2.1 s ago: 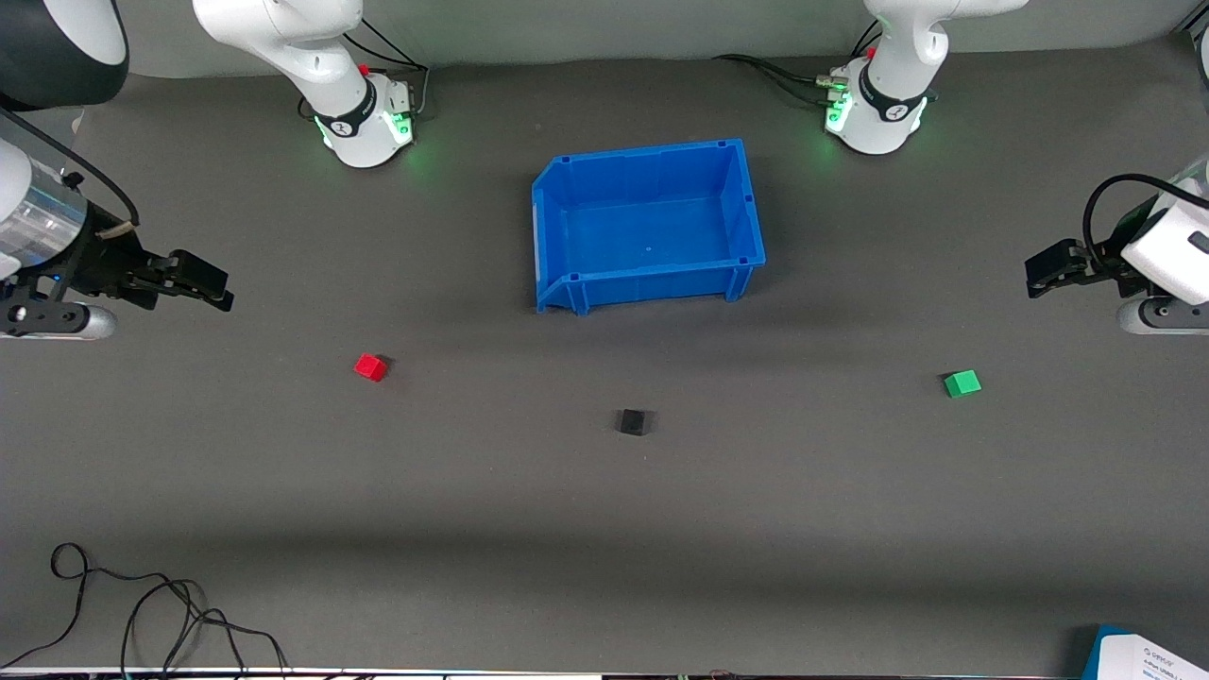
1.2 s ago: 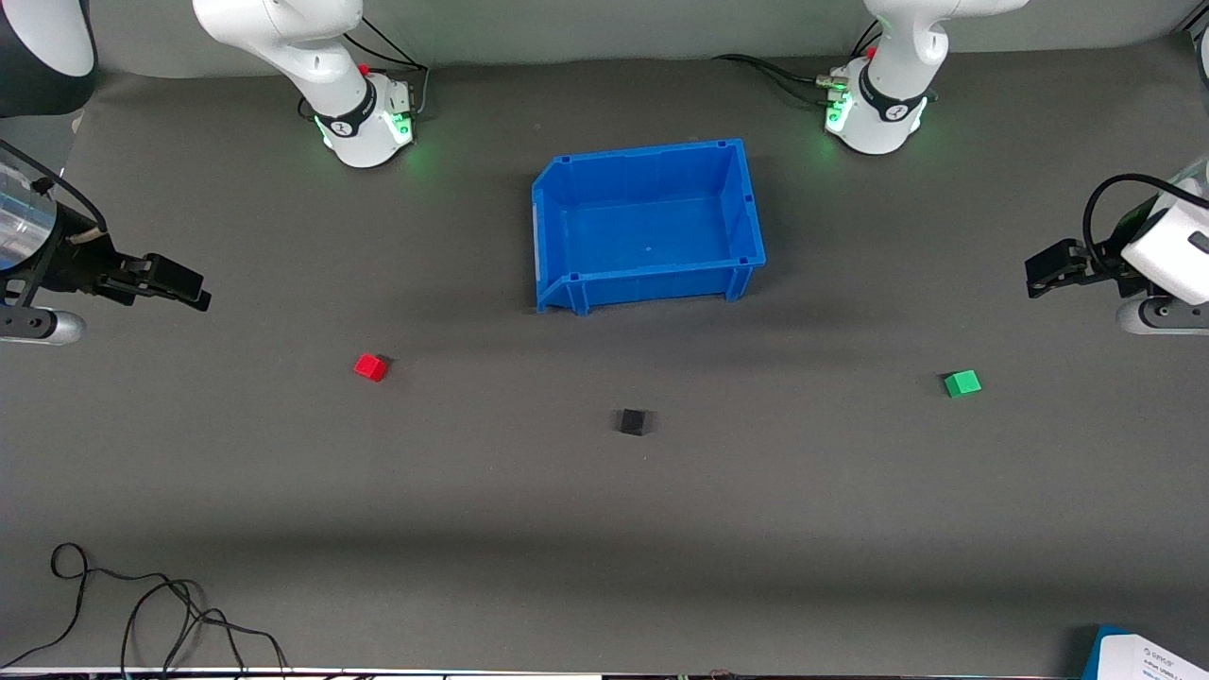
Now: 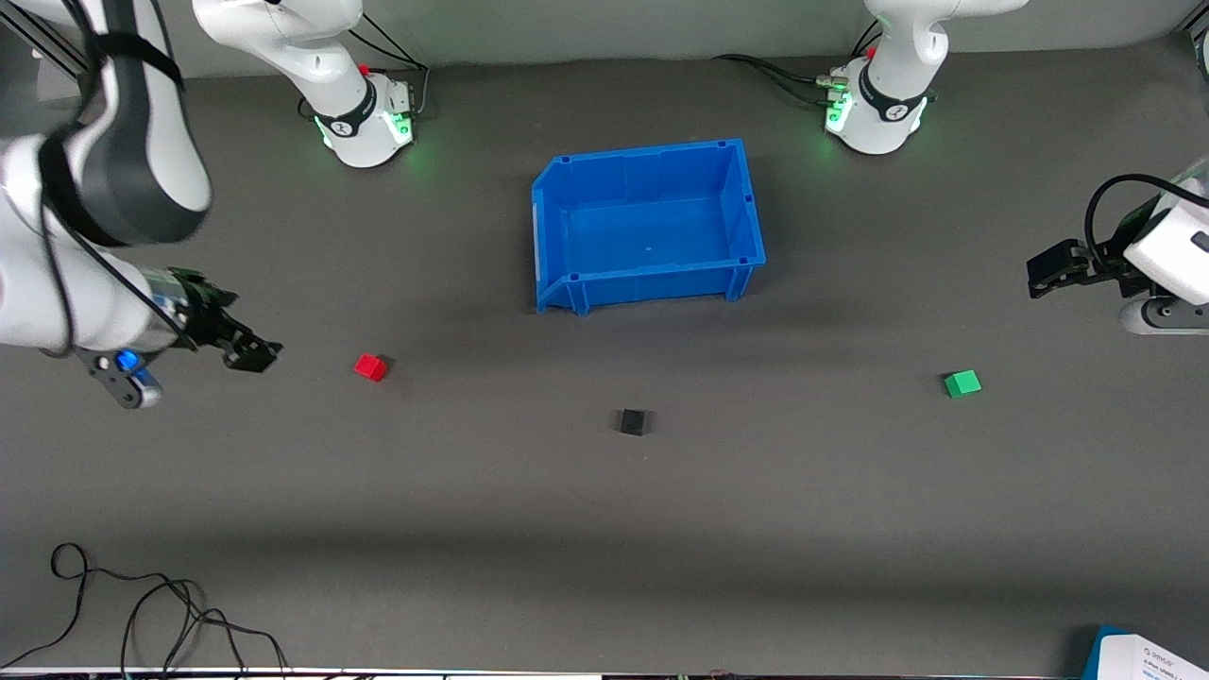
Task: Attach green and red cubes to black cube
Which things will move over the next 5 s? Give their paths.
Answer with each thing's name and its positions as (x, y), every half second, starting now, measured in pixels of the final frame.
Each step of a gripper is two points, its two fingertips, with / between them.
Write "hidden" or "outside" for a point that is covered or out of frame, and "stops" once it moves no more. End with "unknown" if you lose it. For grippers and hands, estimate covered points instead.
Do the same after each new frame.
red cube: (372, 366) (372, 366) (372, 366) (372, 366) (372, 366) (372, 366) (372, 366) (378, 373) (417, 399) (515, 428) (561, 425)
robot's left gripper: (1036, 291)/(1120, 290) (1035, 291)/(1119, 290) (1035, 291)/(1119, 290) (1035, 291)/(1119, 290) (1035, 291)/(1119, 290) (1035, 291)/(1119, 290) (1035, 291)/(1119, 290) (1035, 291)/(1119, 290) (1035, 291)/(1119, 290) (1046, 292)/(1128, 288) (1074, 303)/(1141, 276)
robot's right gripper: (235, 303)/(276, 349) (303, 339)/(322, 389) (325, 328)/(344, 373) (326, 346)/(359, 379) (334, 360)/(370, 387) (344, 362)/(375, 387) (351, 363)/(379, 385) (367, 372)/(380, 385) (401, 400)/(408, 419) (508, 426)/(511, 448) (572, 426)/(573, 448)

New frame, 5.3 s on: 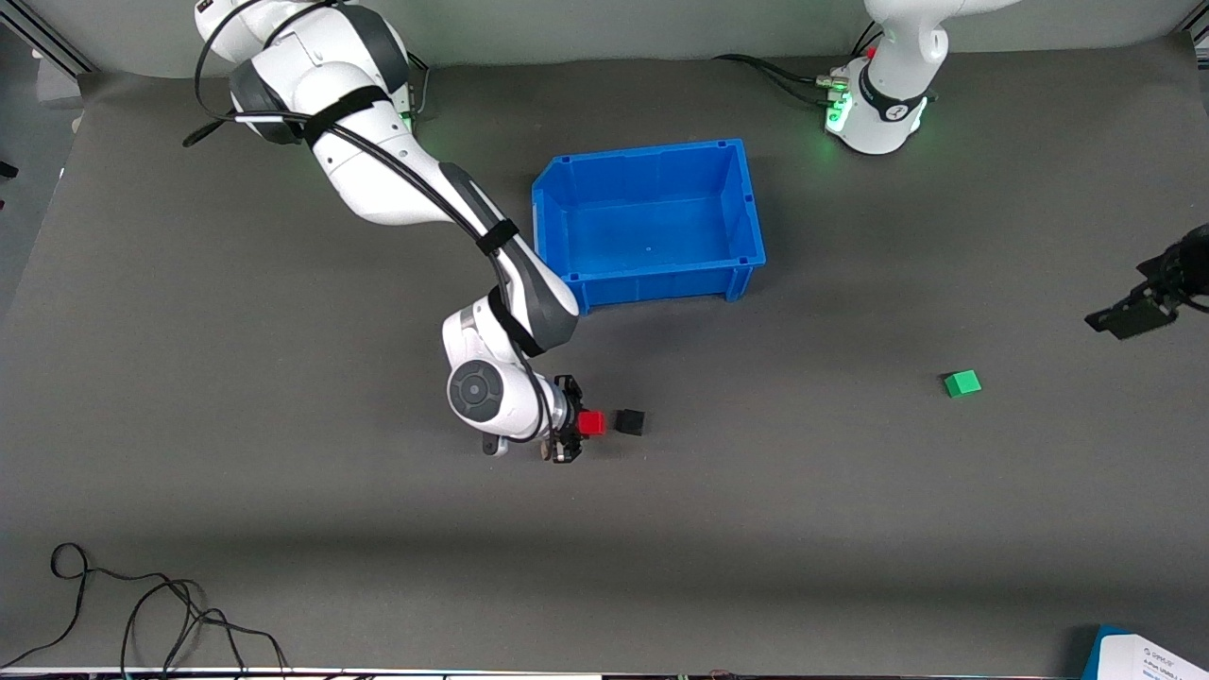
red cube: (591, 423) (592, 425) (596, 427) (607, 425) (610, 421) (618, 427) (629, 425) (635, 421) (641, 417) (648, 416) (661, 416)
black cube: (633, 421) (633, 421) (633, 421) (633, 421) (633, 421) (641, 427) (652, 425) (658, 421) (663, 417) (672, 416) (687, 416)
robot's left gripper: (1093, 322)/(1142, 274) (1089, 378)/(1108, 316) (1065, 409)/(1066, 350) (1037, 420)/(1034, 366) (1019, 426)/(1003, 375) (1000, 418)/(980, 370) (990, 403)/(974, 356) (978, 402)/(963, 357) (961, 393)/(953, 366) (964, 397)/(956, 368) (960, 399)/(953, 379)
robot's right gripper: (584, 415)/(584, 436) (587, 412)/(585, 433) (589, 420)/(587, 440) (602, 415)/(601, 435) (606, 413)/(604, 433) (613, 421)/(611, 442) (624, 418)/(622, 439) (634, 412)/(633, 433) (636, 411)/(634, 432) (641, 411)/(640, 432) (661, 410)/(659, 431)

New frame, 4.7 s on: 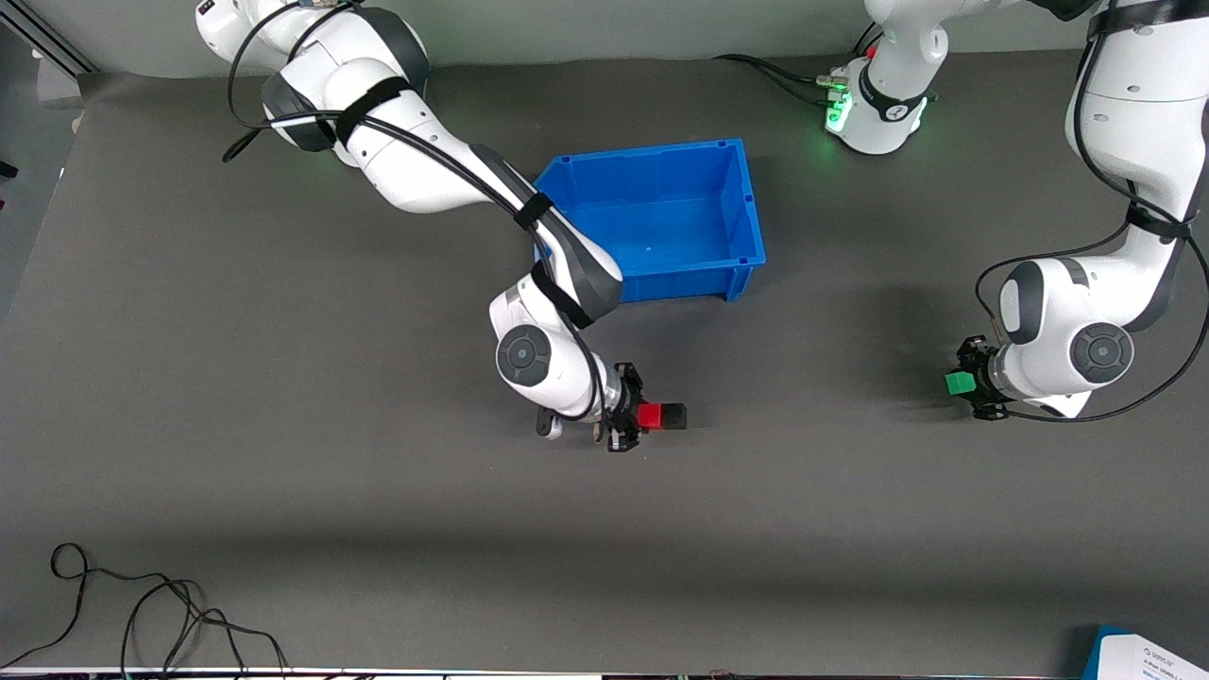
red cube: (650, 416) (666, 416) (686, 405) stops
black cube: (674, 416) (692, 416) (711, 405) stops
green cube: (960, 382) (943, 400) (855, 409) (784, 405) (750, 403) (736, 402) stops
robot's left gripper: (963, 393)/(958, 373) (949, 410)/(942, 389) (859, 424)/(855, 402) (787, 424)/(785, 401) (753, 419)/(752, 397) (735, 419)/(734, 398) (734, 419)/(734, 398) (734, 418)/(734, 398) (734, 420)/(733, 395) (746, 446)/(744, 395) (873, 480)/(876, 415)
robot's right gripper: (645, 409)/(644, 430) (665, 409)/(662, 430) (680, 399)/(678, 420) (685, 397)/(684, 418) (683, 393)/(682, 412) (683, 393)/(682, 412) (683, 391)/(682, 415) (681, 382)/(679, 422) (674, 382)/(671, 430) (648, 387)/(647, 440) (579, 378)/(593, 434)

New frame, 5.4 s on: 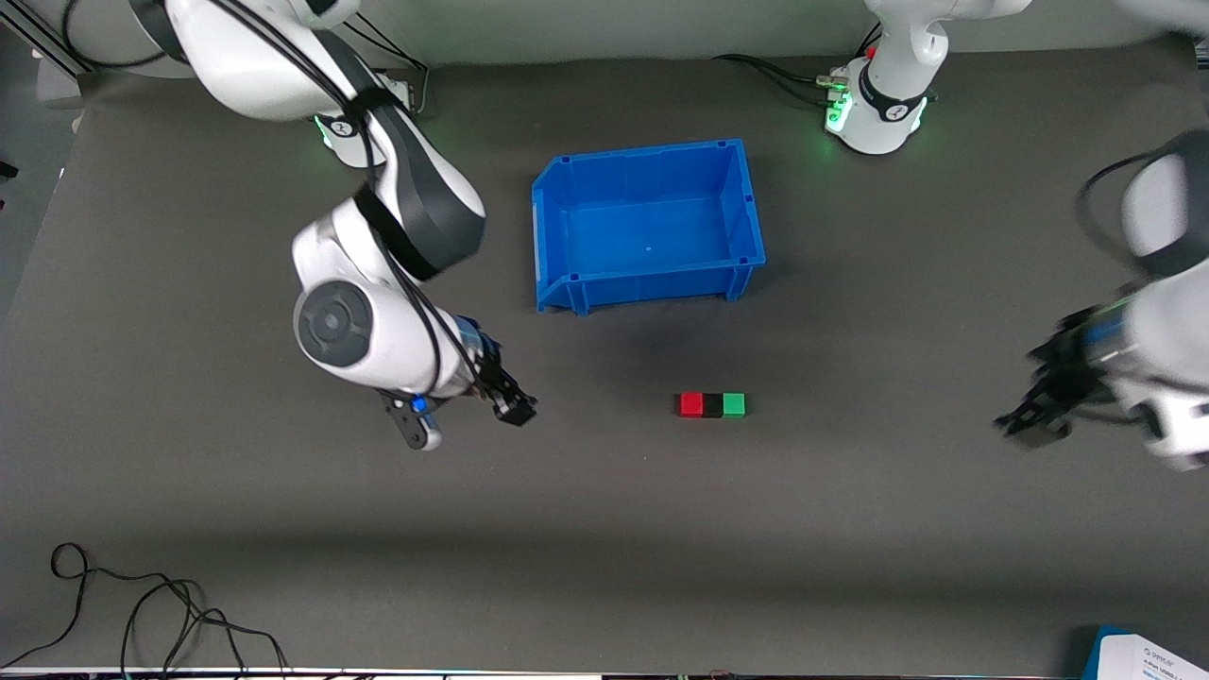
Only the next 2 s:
robot's left gripper: (1005, 423)/(1036, 360) (1081, 353)/(1142, 309) (1074, 336)/(1156, 324) (1068, 326)/(1153, 319) (1059, 303)/(1144, 298)
robot's right gripper: (496, 351)/(529, 401) (375, 305)/(429, 337) (226, 292)/(288, 306) (149, 282)/(217, 292) (134, 270)/(203, 280)

